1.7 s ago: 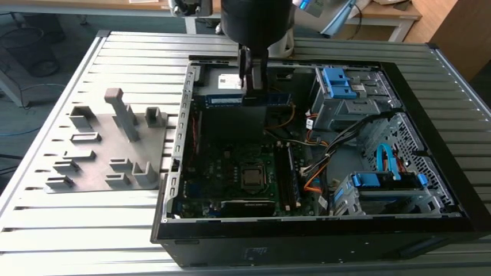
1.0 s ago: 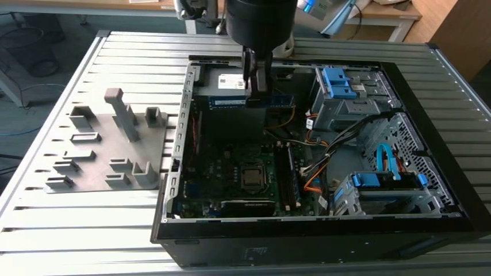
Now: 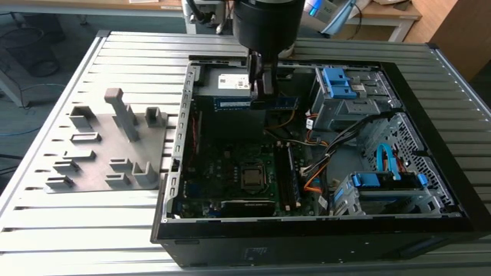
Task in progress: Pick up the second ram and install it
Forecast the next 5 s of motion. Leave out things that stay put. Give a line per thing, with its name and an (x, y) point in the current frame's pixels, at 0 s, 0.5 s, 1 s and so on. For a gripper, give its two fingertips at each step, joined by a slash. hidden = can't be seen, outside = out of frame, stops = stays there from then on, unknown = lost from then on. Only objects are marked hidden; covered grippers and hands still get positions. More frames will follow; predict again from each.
blue RAM stick: (256, 103) (258, 104) (260, 105) (262, 106) (264, 106) (265, 107) (267, 108) (269, 109) (270, 110) (272, 112) (272, 116)
gripper: (256, 105)/(256, 106) (258, 105)/(258, 107) (260, 106)/(260, 108) (261, 107)/(262, 108) (262, 107)/(263, 109) (264, 108)/(264, 110) (265, 109)/(266, 111) (267, 110)/(267, 112) (268, 111)/(269, 113) (270, 113)/(271, 115) (271, 116)/(272, 117)

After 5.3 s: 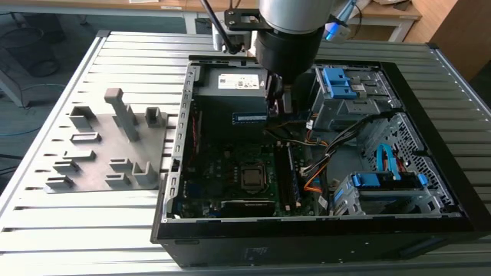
blue RAM stick: (272, 118) (272, 124) (271, 128) (271, 131) (270, 134) (270, 135) (269, 137) (270, 138) stops
gripper: (271, 118)/(272, 120) (271, 125)/(272, 127) (271, 129)/(271, 130) (271, 132)/(271, 134) (270, 134)/(271, 136) (270, 136)/(270, 137) (270, 137)/(270, 139) (270, 138)/(270, 140) stops

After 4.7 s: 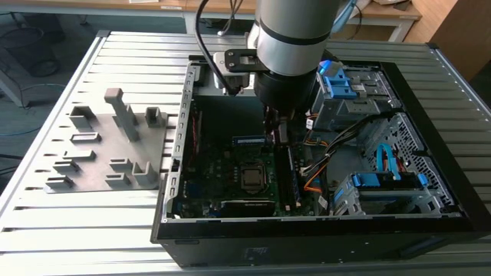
blue RAM stick: (270, 141) (270, 142) (270, 143) (269, 144) (269, 144) (270, 146) (271, 150) stops
gripper: (269, 141)/(269, 142) (269, 142)/(269, 144) (269, 144)/(269, 145) (269, 144)/(269, 146) (269, 144)/(269, 146) (269, 145)/(269, 146) (269, 150)/(270, 152) stops

